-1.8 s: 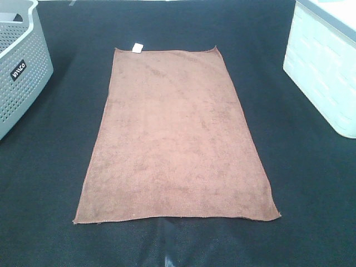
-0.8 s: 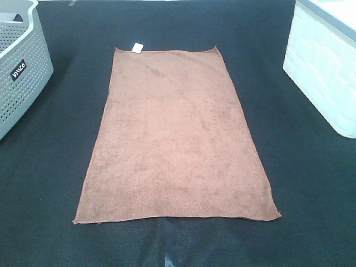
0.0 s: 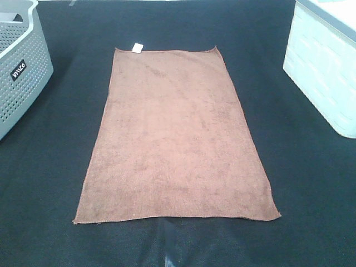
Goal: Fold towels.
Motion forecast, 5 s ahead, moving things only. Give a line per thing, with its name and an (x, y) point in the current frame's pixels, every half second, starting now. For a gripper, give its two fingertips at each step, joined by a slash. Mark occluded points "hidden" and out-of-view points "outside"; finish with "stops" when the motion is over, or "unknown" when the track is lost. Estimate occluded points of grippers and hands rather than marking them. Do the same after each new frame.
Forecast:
brown towel: (174, 142) (174, 142) (174, 142) (174, 142) (174, 142) (174, 142) (174, 142) (174, 142) (173, 141) (172, 142) (170, 148)
left gripper: outside outside outside outside outside (47, 162)/(13, 181) (68, 177)/(38, 196) (89, 190)/(61, 208) (97, 194)/(87, 201) (90, 196)/(87, 199) (78, 205)/(75, 208)
right gripper: outside outside outside outside outside (288, 188)/(330, 198) (267, 192)/(303, 204) (247, 195)/(278, 207) (246, 195)/(256, 200) (251, 192)/(254, 194) (258, 197)/(261, 199)

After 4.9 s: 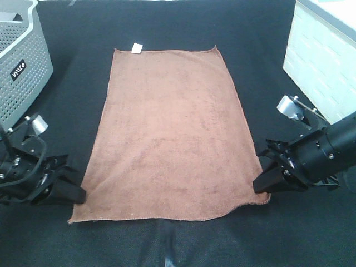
brown towel: (171, 142) (168, 163) (166, 175) (167, 150) (168, 125) (168, 103) (167, 94) (167, 94) (167, 97) stops
left gripper: (86, 196)/(83, 199) (59, 228)/(56, 231) (49, 236)/(46, 240) (69, 173)/(67, 177) (89, 110)/(87, 113) (106, 59)/(104, 61) (109, 55)/(108, 57) (113, 56)/(109, 59) (118, 57)/(103, 62) (114, 65)/(89, 74) (107, 79)/(79, 91)
right gripper: (254, 186)/(257, 189) (270, 223)/(273, 226) (276, 237)/(279, 240) (261, 173)/(264, 176) (246, 110)/(248, 112) (232, 58)/(235, 60) (226, 54)/(228, 57) (222, 57)/(227, 59) (217, 62)/(232, 63) (219, 64)/(242, 67) (226, 60)/(251, 66)

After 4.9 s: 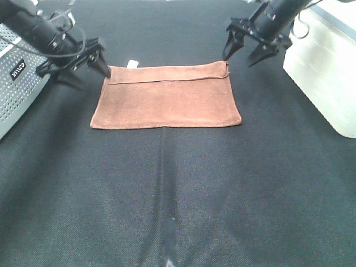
brown towel: (167, 97) (167, 97) (167, 97) (167, 97) (167, 97) (168, 98) (168, 117) (166, 119) (163, 108) (164, 105) (166, 108)
left gripper: (110, 75)/(82, 87) (94, 102)/(63, 114) (94, 101)/(63, 112) (108, 116)/(79, 126) (115, 114)/(94, 121) (107, 121)/(105, 123) (91, 138)/(88, 140) (84, 128)/(81, 130) (82, 102)/(80, 104) (93, 95)/(89, 98) (104, 101)/(89, 107)
right gripper: (224, 59)/(249, 65) (233, 70)/(259, 79) (231, 98)/(257, 106) (226, 105)/(251, 112) (217, 113)/(240, 118) (232, 120)/(234, 121) (244, 137)/(247, 138) (248, 131)/(250, 132) (241, 102)/(244, 104) (232, 93)/(235, 94) (225, 98)/(239, 102)

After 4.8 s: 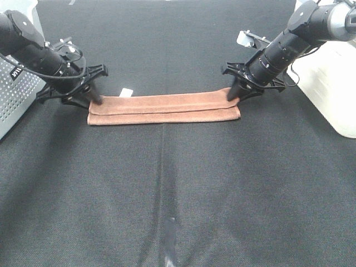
brown towel: (166, 108) (166, 108) (159, 107) (151, 106) (142, 103) (163, 100) (178, 102) (182, 104) (181, 105) (182, 104) (186, 104)
left gripper: (101, 102)/(95, 106) (109, 99)/(81, 110) (101, 95)/(81, 103) (92, 91)/(82, 96) (91, 80)/(87, 82) (146, 68)/(142, 71) (187, 67)/(171, 78) (192, 51)/(163, 70) (155, 32)/(125, 52) (136, 27)/(107, 48) (136, 31)/(107, 52)
right gripper: (228, 98)/(234, 100) (219, 97)/(247, 105) (219, 98)/(249, 106) (220, 99)/(250, 107) (221, 100)/(251, 107) (221, 99)/(251, 107) (222, 91)/(253, 99) (219, 78)/(250, 87) (181, 67)/(211, 82) (163, 81)/(188, 99) (185, 87)/(208, 105)

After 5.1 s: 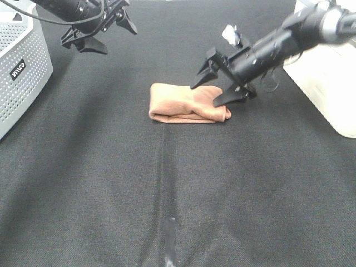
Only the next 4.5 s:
left gripper: (136, 32)/(107, 53) (120, 25)/(85, 38) outside outside outside outside outside outside outside outside
right gripper: (191, 87)/(214, 105) (205, 62)/(230, 77) outside outside outside outside outside outside outside outside

